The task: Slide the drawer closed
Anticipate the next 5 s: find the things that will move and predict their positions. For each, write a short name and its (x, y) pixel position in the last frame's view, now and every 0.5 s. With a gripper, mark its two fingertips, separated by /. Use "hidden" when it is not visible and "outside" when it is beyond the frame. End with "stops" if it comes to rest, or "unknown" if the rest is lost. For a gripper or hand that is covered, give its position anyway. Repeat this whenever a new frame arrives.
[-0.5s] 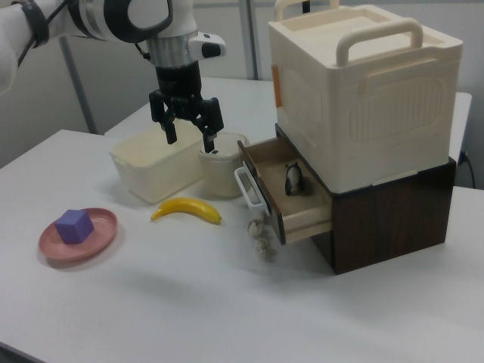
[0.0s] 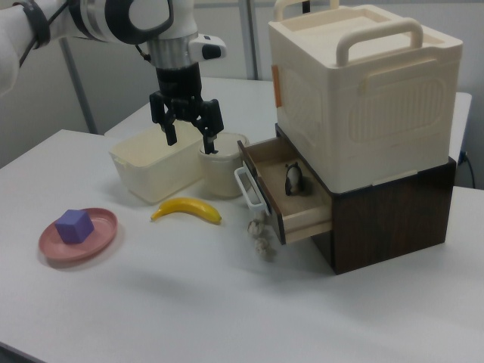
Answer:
wooden drawer with white handle: (283, 189) (283, 189) (283, 189) (283, 189) (283, 189) (283, 189) (283, 189) (283, 189) (296, 185) (309, 181) (316, 179)
gripper: (210, 152)/(176, 145) (211, 156)/(177, 148) (209, 161)/(175, 154) (203, 166)/(169, 159) (202, 167)/(169, 160) (189, 178)/(172, 173) (200, 199)/(198, 197) (231, 201)/(230, 199) (272, 200)/(271, 198) (292, 195)/(292, 193) (262, 182)/(257, 178)

